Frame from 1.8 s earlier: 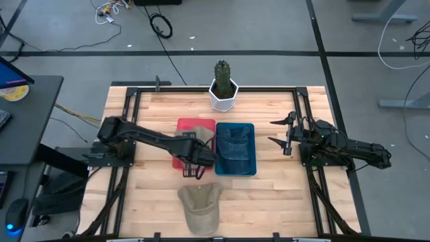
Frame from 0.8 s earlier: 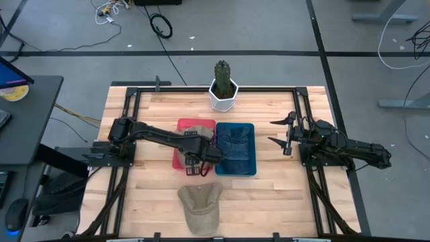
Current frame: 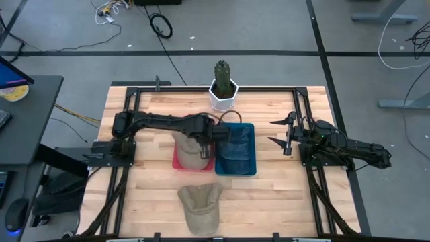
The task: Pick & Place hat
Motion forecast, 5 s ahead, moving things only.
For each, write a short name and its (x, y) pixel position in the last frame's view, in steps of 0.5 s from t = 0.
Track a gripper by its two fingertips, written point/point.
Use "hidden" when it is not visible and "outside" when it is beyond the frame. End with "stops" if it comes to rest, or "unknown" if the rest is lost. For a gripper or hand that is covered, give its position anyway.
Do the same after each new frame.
robot's left gripper: (208, 138)/(208, 138) (203, 142)/(203, 142) (201, 135)/(201, 135) (180, 143)/(180, 143) (183, 137)/(183, 138) (177, 138)/(177, 138) (190, 145)/(191, 147) (205, 181)/(205, 190) (210, 201)/(209, 214) (205, 209)/(205, 220) (203, 216)/(203, 216)

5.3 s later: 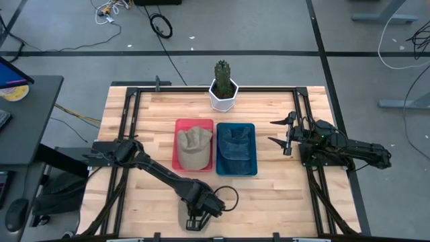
khaki baseball cap: (195, 208) (195, 185) (194, 162) (194, 143) (194, 141) (193, 140) (193, 141) (193, 141) stops
robot's left gripper: (197, 212)/(197, 212) (191, 183)/(191, 183) (194, 145)/(194, 145) (196, 143)/(196, 143) (197, 145)/(197, 145) (196, 140)/(196, 143) (173, 126)/(173, 126) (183, 131)/(183, 131) (180, 134)/(181, 134) (193, 124)/(193, 124) (212, 126)/(212, 126)

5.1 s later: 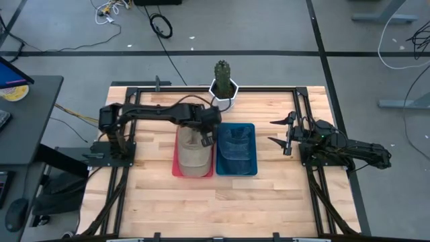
robot's left gripper: (211, 127)/(211, 127) (206, 135)/(206, 135) (208, 129)/(208, 129) (204, 123)/(205, 124) (206, 154)/(206, 155) (169, 166)/(169, 167) (155, 160)/(155, 161) (158, 153)/(157, 154) (158, 153)/(157, 154) (160, 148)/(160, 149) (165, 148)/(165, 149)

